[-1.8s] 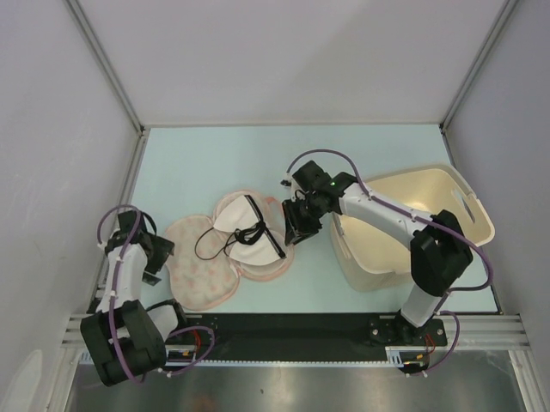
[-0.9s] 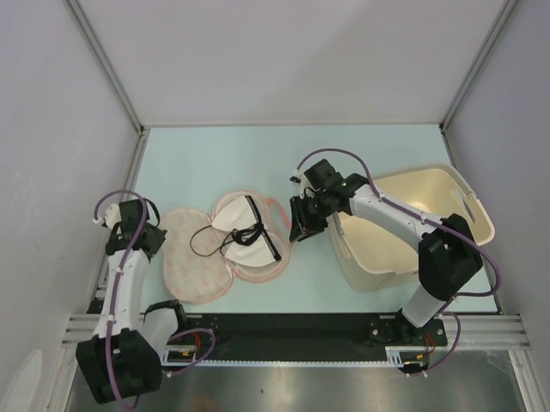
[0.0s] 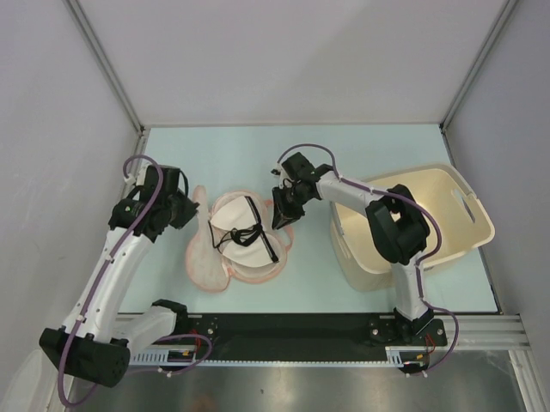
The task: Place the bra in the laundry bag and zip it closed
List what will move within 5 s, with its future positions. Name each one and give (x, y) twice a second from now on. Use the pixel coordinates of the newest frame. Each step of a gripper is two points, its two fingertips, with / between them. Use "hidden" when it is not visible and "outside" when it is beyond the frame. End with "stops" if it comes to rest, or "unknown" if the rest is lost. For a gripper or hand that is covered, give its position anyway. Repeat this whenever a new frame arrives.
pink patterned laundry bag: (238, 239) (244, 238) (246, 236) (250, 235) stops
robot's left gripper: (195, 211)/(195, 211) (209, 206)/(209, 206) (229, 202)/(229, 202) (260, 195)/(260, 195) (273, 199)/(273, 199) (259, 195)/(275, 186) (231, 222)/(233, 221) (247, 246)/(248, 246) (259, 231)/(263, 228) (226, 203)/(236, 196) (218, 216)/(226, 211)
robot's right gripper: (273, 228)/(276, 228) (268, 229)/(269, 229) (270, 236)/(271, 236) (270, 235)/(271, 235) (272, 235)/(273, 235) (273, 236)/(273, 236) (273, 236)/(274, 236) (273, 236)/(274, 236) (276, 233)/(278, 233) (279, 229)/(288, 228) (289, 255)/(298, 253)

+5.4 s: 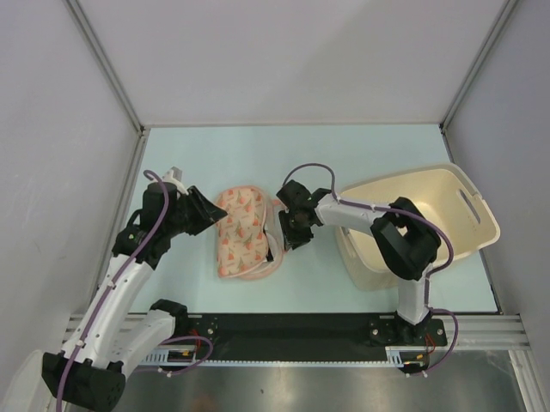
pink patterned laundry bag: (249, 233) (255, 225) (260, 216) (263, 215) (273, 220) stops
white bra with black straps: (249, 233) (258, 222) (262, 213) (264, 214) (274, 218) hidden hidden hidden hidden hidden hidden
cream plastic basket: (414, 224) (414, 224) (411, 221) (411, 218) (426, 220) stops
robot's left gripper: (217, 218)/(225, 212) (201, 206)/(213, 198) (197, 210)/(207, 203) (205, 209)/(213, 202) (216, 235)/(223, 227) (207, 232)/(219, 220) (220, 239)/(235, 231) (233, 236)/(234, 235) (239, 241)/(239, 241) (239, 243)/(239, 243) (230, 243)/(235, 235)
robot's right gripper: (287, 248)/(293, 247) (300, 215)/(300, 215) (279, 170)/(288, 168) (294, 197)/(309, 195) (320, 200)/(337, 197) (278, 230)/(297, 223) (271, 262)/(292, 263) (263, 253)/(281, 261) (255, 251)/(272, 260) (257, 254)/(266, 260) (256, 252)/(256, 252)

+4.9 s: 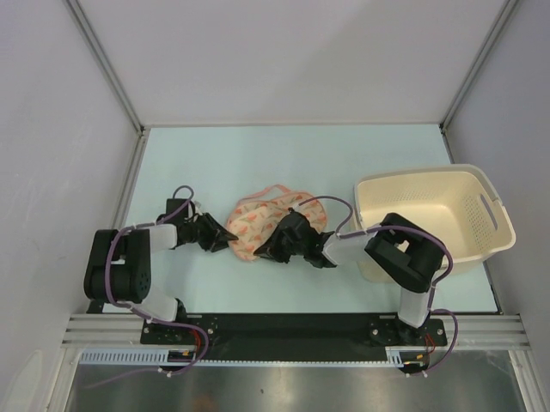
pink patterned laundry bag: (275, 222) (275, 221) (276, 221) (276, 221) (276, 221) (277, 221) (277, 221) (276, 219) (269, 213) (257, 210) (258, 210)
robot's left gripper: (234, 243)/(237, 238) (222, 241)/(233, 234) (238, 261)/(251, 260) (247, 257)/(253, 257) (241, 266)/(250, 266) (245, 261)/(252, 261) (248, 256)/(248, 256) (245, 258)/(245, 258) (252, 260)/(252, 260) (271, 263)/(271, 263) (271, 263)/(271, 263)
robot's right gripper: (257, 253)/(257, 253) (256, 251)/(256, 251) (257, 253)/(257, 253) (255, 252)/(255, 252) (255, 253)/(255, 253) (255, 254)/(255, 254) (255, 253)/(255, 253) (261, 254)/(261, 254) (270, 239)/(270, 239) (275, 243)/(292, 248) (274, 247)/(274, 247)

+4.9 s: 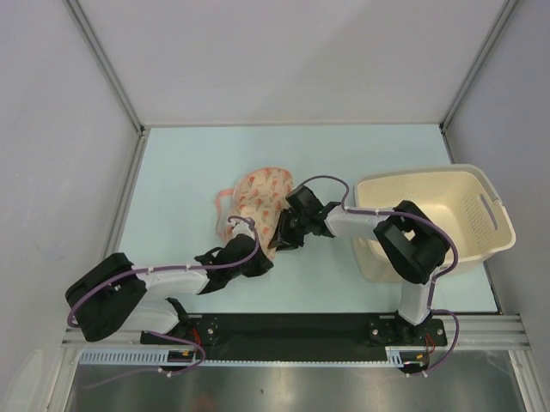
pink patterned laundry bag: (258, 210) (258, 210) (247, 206) (242, 207) (240, 211) (237, 218) (234, 222) (229, 226) (228, 230) (249, 215) (253, 212)
robot's left gripper: (272, 264)/(272, 264) (259, 258)/(259, 258) (244, 254)/(244, 254) (258, 253)/(258, 253) (253, 254)/(253, 254) (239, 247)/(239, 247) (252, 248)/(252, 248) (251, 249)/(251, 249) (254, 249)/(254, 249) (232, 257)/(232, 257) (244, 255)/(244, 255)
robot's right gripper: (270, 246)/(274, 248) (279, 242)/(279, 242) (283, 224)/(284, 224) (274, 227)/(292, 233) (279, 235)/(279, 235) (282, 211)/(288, 213) (268, 240)/(282, 248) (274, 231)/(283, 237) (275, 232)/(275, 232) (297, 204)/(298, 204) (263, 223)/(278, 228)

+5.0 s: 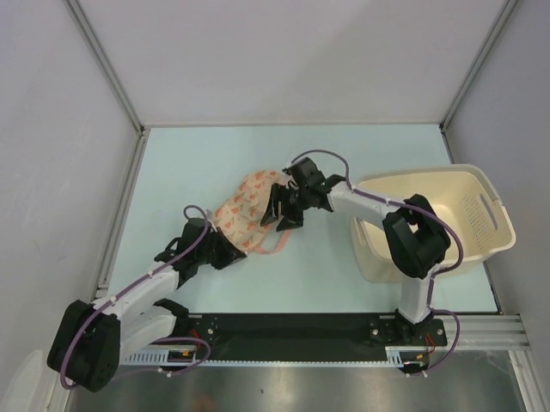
pink patterned laundry bag: (253, 212) (254, 205) (258, 194) (255, 190) (254, 188) (253, 189) (257, 187) (262, 188) (266, 188) (265, 191) (252, 195)
robot's left gripper: (244, 255)/(244, 255) (249, 245)/(249, 245) (231, 256)/(231, 256) (240, 246)/(249, 240) (217, 239)/(230, 230) (216, 234)/(228, 228) (231, 234)/(243, 230) (242, 237)/(251, 235) (250, 230)/(253, 229) (248, 233)/(248, 233) (246, 240)/(246, 240)
robot's right gripper: (263, 223)/(278, 228) (259, 234)/(260, 234) (276, 214)/(277, 214) (267, 223)/(282, 226) (243, 225)/(259, 235) (244, 220)/(253, 229) (255, 221)/(256, 221) (262, 221)/(263, 222) (264, 222)/(265, 223) (268, 223)/(269, 223) (273, 216)/(277, 218)

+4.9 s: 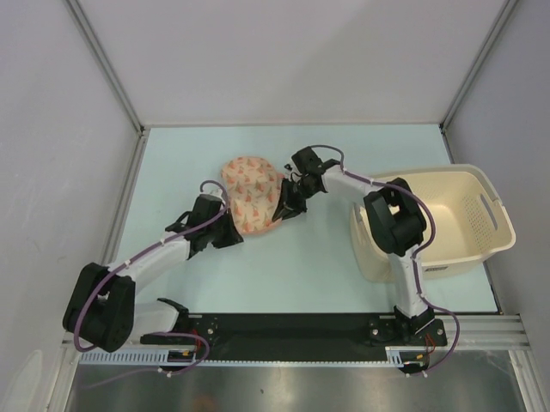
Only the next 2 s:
pink patterned laundry bag: (253, 195) (241, 196) (238, 199) (236, 203) (234, 203)
robot's left gripper: (242, 240)/(242, 240) (264, 230)/(264, 230) (259, 234)/(259, 234) (231, 232)/(239, 229) (234, 243)/(254, 245)
robot's right gripper: (275, 219)/(277, 220) (271, 217)/(289, 226) (269, 219)/(269, 219) (270, 211)/(289, 217) (280, 253)/(306, 245)

